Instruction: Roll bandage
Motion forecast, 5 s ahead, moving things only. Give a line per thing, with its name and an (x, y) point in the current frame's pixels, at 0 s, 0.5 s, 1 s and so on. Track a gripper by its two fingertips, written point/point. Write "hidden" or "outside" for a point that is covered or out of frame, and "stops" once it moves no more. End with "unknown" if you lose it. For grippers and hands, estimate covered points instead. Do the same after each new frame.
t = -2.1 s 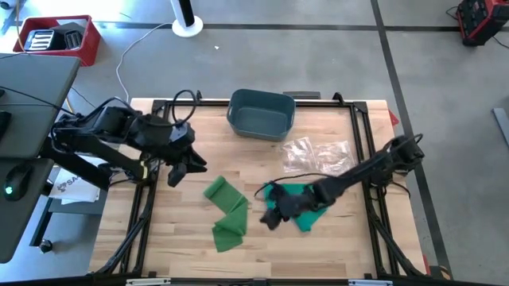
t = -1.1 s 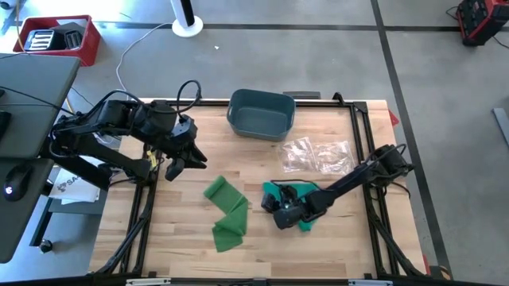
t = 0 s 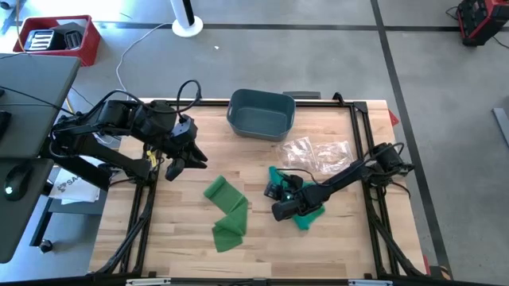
teal bandage: (295, 198) (294, 195) (295, 183) (296, 171) (296, 166) (292, 166) (290, 167) (289, 167) (286, 163) (280, 152) (275, 141)
robot's left gripper: (206, 160)/(206, 166) (207, 159)/(207, 165) (222, 154)/(221, 161) (265, 149)/(264, 157) (283, 150)/(283, 159) (284, 148)/(285, 155) (277, 151)/(276, 161) (276, 149)/(276, 158) (278, 153)/(278, 160) (275, 144)/(275, 145) (251, 112)/(251, 112)
robot's right gripper: (273, 190)/(275, 191) (275, 196)/(275, 196) (285, 185)/(285, 185) (309, 169)/(309, 169) (318, 168)/(318, 168) (308, 166)/(308, 166) (307, 166)/(307, 166) (305, 163)/(305, 163) (303, 161)/(303, 161) (307, 155)/(307, 149) (311, 146)/(310, 136)

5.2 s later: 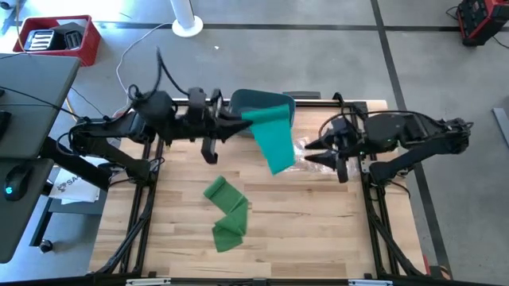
teal bandage: (273, 137) (272, 157) (272, 177) (269, 193) (267, 196) (269, 191) (270, 157) (266, 145) (287, 147) (314, 150) (318, 158)
robot's left gripper: (254, 124)/(254, 124) (285, 186)/(285, 186) (271, 155)/(271, 155) (253, 150)/(253, 150) (254, 161)/(254, 161) (257, 157)/(257, 157) (236, 120)/(236, 120) (227, 124)/(227, 124) (252, 163)/(252, 163) (274, 204)/(274, 204) (262, 219)/(262, 219)
robot's right gripper: (305, 159)/(305, 149) (328, 184)/(324, 175) (333, 191)/(329, 183) (317, 224)/(312, 216) (297, 232)/(292, 225) (295, 229)/(295, 228) (314, 206)/(314, 206) (313, 155)/(313, 155) (348, 102)/(348, 102) (371, 68)/(371, 68) (363, 91)/(363, 91)

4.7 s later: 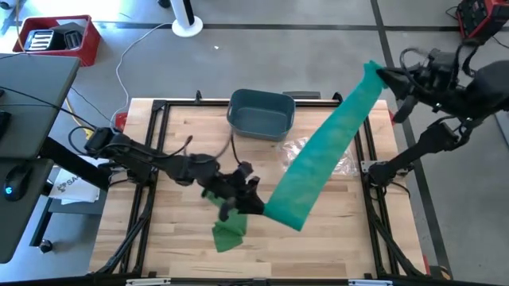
teal bandage: (325, 151) (313, 162) (310, 172) (343, 176) (350, 164) (345, 135) (329, 150) (317, 156) (312, 156) (316, 151) (326, 144)
robot's left gripper: (270, 214)/(270, 214) (259, 216)/(259, 216) (271, 209)/(271, 209) (271, 152)/(271, 152) (271, 157)/(271, 157) (290, 194)/(290, 194) (287, 210)/(287, 210) (277, 173)/(277, 174) (276, 95)/(276, 95) (274, 118)/(274, 118) (282, 179)/(282, 179)
robot's right gripper: (374, 72)/(374, 72) (353, 105)/(353, 105) (335, 104)/(335, 104) (410, 175)/(410, 175) (409, 155)/(409, 155) (402, 52)/(402, 52) (367, 92)/(367, 92) (328, 159)/(328, 159) (325, 214)/(325, 214) (349, 188)/(349, 188) (353, 117)/(353, 117)

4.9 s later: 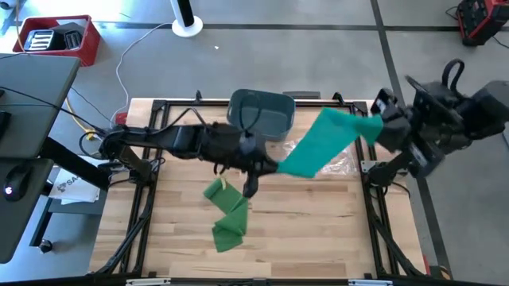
teal bandage: (328, 139) (320, 164) (323, 167) (333, 147) (306, 167) (291, 181) (297, 194) (295, 207) (293, 214) (299, 188) (292, 155)
robot's left gripper: (283, 171)/(283, 171) (269, 145)/(269, 145) (252, 118)/(252, 118) (271, 182)/(271, 182) (271, 210)/(271, 210) (255, 199)/(255, 199) (271, 212)/(271, 212) (272, 216)/(272, 216) (277, 207)/(277, 207) (280, 179)/(280, 179) (274, 150)/(274, 150)
robot's right gripper: (353, 127)/(353, 127) (372, 204)/(372, 204) (385, 244)/(385, 244) (382, 121)/(382, 121) (343, 115)/(343, 115) (311, 154)/(311, 154) (312, 169)/(310, 158) (302, 159)/(301, 149) (318, 182)/(313, 166) (321, 199)/(318, 182) (310, 177)/(310, 159)

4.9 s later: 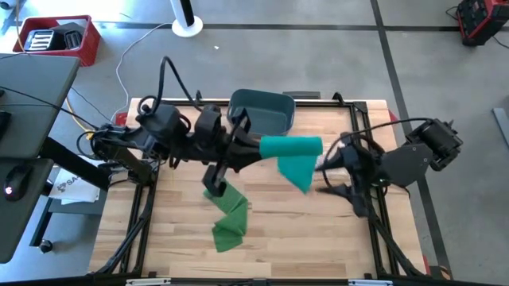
teal bandage: (293, 156) (286, 148) (263, 138) (293, 140) (291, 141) (283, 169) (275, 190) (282, 172) (289, 154) (289, 152) (294, 149)
robot's left gripper: (274, 152)/(274, 152) (272, 144)/(272, 144) (243, 108)/(243, 108) (256, 133)/(256, 133) (272, 183)/(272, 183) (267, 192)/(267, 192) (272, 190)/(272, 190) (272, 159)/(272, 159) (280, 152)/(280, 152) (278, 157)/(278, 157) (279, 160)/(279, 160)
robot's right gripper: (316, 189)/(314, 171) (293, 171)/(294, 161) (290, 180)/(290, 180) (324, 130)/(324, 130) (305, 100)/(305, 100) (303, 134)/(304, 132) (319, 129)/(322, 120) (319, 173)/(319, 158) (299, 168)/(302, 152) (293, 144)/(295, 136) (320, 124)/(320, 123)

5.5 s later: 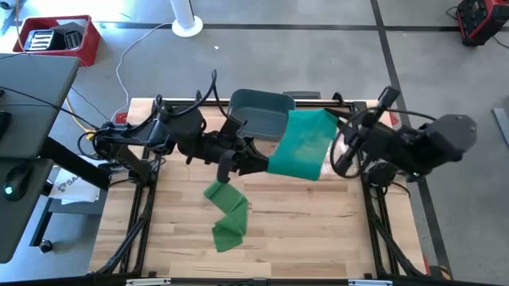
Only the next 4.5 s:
teal bandage: (302, 145) (302, 151) (307, 149) (306, 157) (307, 164) (306, 171) (303, 175) (299, 175) (293, 153) (289, 141)
robot's left gripper: (278, 168)/(278, 168) (275, 186)/(275, 186) (279, 196)/(279, 196) (283, 190)/(283, 190) (281, 187)/(281, 187) (282, 182)/(282, 182) (285, 173)/(285, 173) (284, 170)/(284, 170) (273, 139)/(273, 139) (273, 138)/(273, 138)
robot's right gripper: (323, 109)/(323, 109) (306, 118)/(306, 118) (331, 85)/(331, 85) (322, 112)/(322, 112) (320, 137)/(320, 136) (329, 145)/(332, 133) (323, 160)/(324, 147) (327, 170)/(325, 154) (323, 171)/(323, 151) (308, 163)/(309, 144)

